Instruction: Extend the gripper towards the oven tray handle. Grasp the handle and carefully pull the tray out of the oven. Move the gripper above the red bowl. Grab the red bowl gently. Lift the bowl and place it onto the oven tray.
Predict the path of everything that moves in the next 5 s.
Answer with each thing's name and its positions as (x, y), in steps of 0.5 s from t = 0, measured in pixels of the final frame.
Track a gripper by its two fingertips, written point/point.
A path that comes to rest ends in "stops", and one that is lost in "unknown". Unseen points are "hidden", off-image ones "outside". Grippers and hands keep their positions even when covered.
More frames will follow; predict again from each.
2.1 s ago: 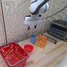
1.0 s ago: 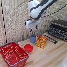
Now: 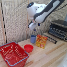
gripper: (39, 26)/(36, 30) (42, 25)/(38, 29) (48, 23)/(45, 28) (54, 24)/(50, 28) (56, 26)/(52, 30) (57, 28)/(53, 32) (59, 29)/(55, 32) (60, 30)/(56, 33) (59, 31)/(56, 33) (59, 31)/(58, 31) (58, 31)/(58, 31)

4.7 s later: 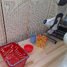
oven tray: (60, 30) (60, 30) (58, 31) (57, 31) stops
gripper: (59, 31)/(58, 31) (57, 31)/(56, 32) (53, 33)/(53, 33) (51, 34)/(51, 34) (51, 31)/(49, 34) (52, 25)/(48, 28) (51, 22)/(47, 26) (47, 23)/(42, 26) (41, 25)/(36, 28) (37, 29)/(32, 33) (37, 35)/(32, 38)

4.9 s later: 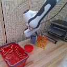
red bowl: (29, 48) (29, 48) (29, 48) (29, 49) (29, 50) (29, 49) (28, 44) (29, 38) (32, 32) (35, 26) (39, 23)
orange and yellow food box: (41, 41) (41, 41) (41, 41) (42, 42) (43, 42) stops
gripper: (37, 34)/(32, 37) (35, 39)/(31, 43) (35, 43)/(31, 46) (35, 47)/(31, 50) (34, 48)/(32, 50) (33, 47)/(32, 48) (32, 42)/(32, 42) (32, 35)/(32, 36) (36, 27)/(35, 27) (40, 23)/(40, 23) (44, 21)/(44, 21)

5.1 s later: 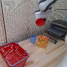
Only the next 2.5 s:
red bowl: (40, 22) (45, 21) (50, 22) (54, 25) (56, 27) (56, 30)
gripper: (45, 21)/(45, 21) (51, 19)/(51, 19) (56, 21)/(55, 21) (60, 24)/(60, 24) (62, 27)/(62, 27) (62, 29)/(61, 29)

